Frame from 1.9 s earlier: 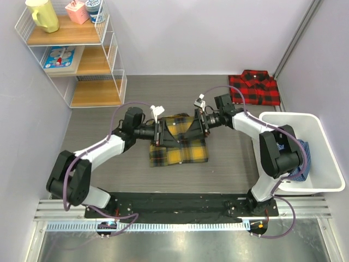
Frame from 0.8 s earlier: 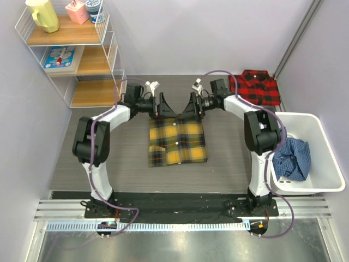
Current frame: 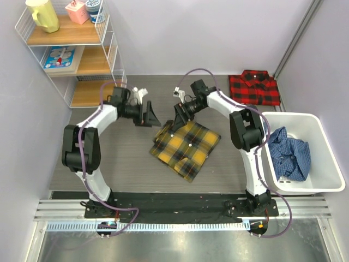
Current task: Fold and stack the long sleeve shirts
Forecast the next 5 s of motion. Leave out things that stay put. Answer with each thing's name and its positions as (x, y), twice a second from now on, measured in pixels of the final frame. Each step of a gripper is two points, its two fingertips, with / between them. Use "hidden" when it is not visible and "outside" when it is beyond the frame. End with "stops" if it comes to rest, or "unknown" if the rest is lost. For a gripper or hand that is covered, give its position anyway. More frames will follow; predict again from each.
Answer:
yellow plaid shirt: (185, 147) (185, 147) (185, 147) (171, 129) (155, 108) (156, 116) (180, 141) (179, 140) (175, 139) (173, 139) (177, 146)
robot's left gripper: (153, 126)/(161, 125) (156, 131)/(162, 128) (165, 136)/(169, 131) (170, 137)/(172, 136) (163, 103)/(164, 103) (174, 125)/(174, 126) (188, 148)/(191, 159) (171, 126)/(174, 133) (170, 159)/(172, 162) (164, 121)/(169, 126) (172, 156)/(176, 160)
robot's right gripper: (173, 129)/(178, 125) (187, 137)/(190, 134) (189, 147)/(192, 145) (189, 147)/(192, 145) (196, 128)/(203, 128) (203, 127)/(210, 129) (216, 130)/(223, 133) (206, 145)/(212, 146) (194, 128)/(198, 129) (203, 119)/(208, 118) (208, 142)/(211, 142)

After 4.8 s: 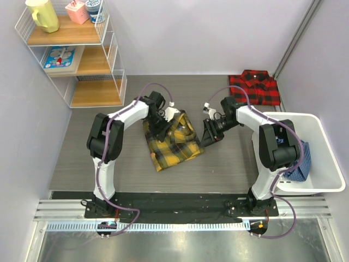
yellow plaid shirt: (173, 140) (183, 154) (188, 162) (186, 156) (185, 153) (185, 153) (185, 152) (185, 148) stops
robot's left gripper: (161, 139)/(164, 142) (172, 143)/(179, 145) (155, 133)/(162, 134) (151, 142)/(157, 142) (152, 145)/(158, 145) (153, 145)/(158, 145) (156, 142)/(157, 142) (156, 135)/(157, 135) (151, 133)/(156, 133) (169, 126)/(172, 130) (171, 142)/(172, 143)
robot's right gripper: (201, 145)/(204, 145) (216, 139)/(220, 138) (205, 147)/(205, 147) (197, 128)/(200, 125) (201, 130)/(205, 129) (199, 134)/(203, 133) (201, 131)/(201, 131) (206, 127)/(206, 127) (205, 129)/(209, 128) (188, 114)/(191, 113) (176, 123)/(179, 124)

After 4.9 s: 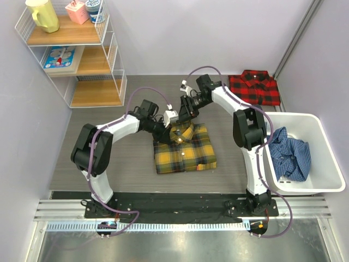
yellow plaid shirt: (184, 148) (184, 148) (184, 148) (184, 148) (184, 147) (183, 147) (183, 147) (183, 145) (184, 143) (182, 140) (182, 139)
robot's left gripper: (171, 142)/(171, 143) (171, 142)/(171, 144) (172, 144)/(172, 146) (171, 145)/(171, 146) (169, 147)/(169, 148) (160, 141)/(162, 147) (169, 156)/(173, 158) (158, 144)/(162, 143) (175, 166)/(178, 166) (159, 154)/(163, 152) (188, 140)/(192, 148)
robot's right gripper: (177, 122)/(180, 122) (172, 131)/(175, 131) (172, 133)/(172, 133) (171, 134)/(175, 133) (172, 134)/(172, 134) (170, 128)/(176, 127) (193, 140)/(197, 140) (197, 146)/(201, 149) (187, 156)/(191, 158) (188, 144)/(192, 149) (206, 124)/(213, 129)

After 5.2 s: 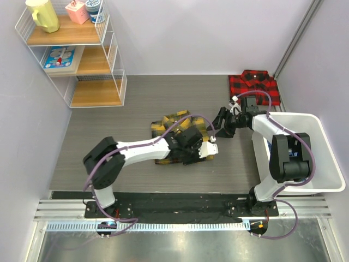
yellow plaid shirt: (182, 139) (181, 138) (179, 135) (181, 130) (189, 119) (196, 108) (216, 88) (229, 81) (237, 76) (242, 73) (247, 71)
robot's left gripper: (192, 154)/(194, 161) (195, 157)/(195, 158) (192, 150)/(192, 151) (191, 148)/(191, 148) (189, 144)/(191, 150) (172, 141)/(180, 155) (165, 146)/(174, 160) (164, 149)/(172, 163) (163, 149)/(172, 163) (163, 150)/(171, 164) (161, 152)/(169, 167)
robot's right gripper: (208, 129)/(215, 135) (208, 132)/(219, 141) (200, 136)/(210, 148) (193, 130)/(197, 140) (196, 127)/(196, 127) (208, 96)/(208, 97) (227, 72)/(228, 72) (239, 67)/(240, 67) (242, 60)/(243, 60) (244, 57)/(245, 57) (256, 57)/(256, 57)

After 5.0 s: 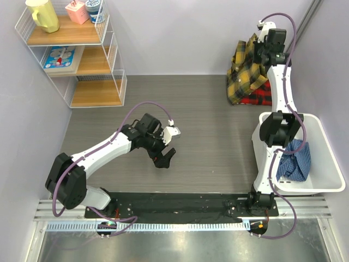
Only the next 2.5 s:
yellow plaid shirt: (246, 71) (249, 74) (256, 83) (258, 87) stops
robot's left gripper: (161, 152)/(169, 166) (161, 153)/(168, 168) (160, 152)/(168, 167) (159, 153)/(167, 167) (151, 114)/(166, 120) (139, 127)/(155, 132)
robot's right gripper: (255, 56)/(255, 56) (260, 60)/(261, 60) (266, 66)/(274, 65) (261, 64)/(280, 61) (228, 59)/(246, 55) (199, 121)/(215, 116)

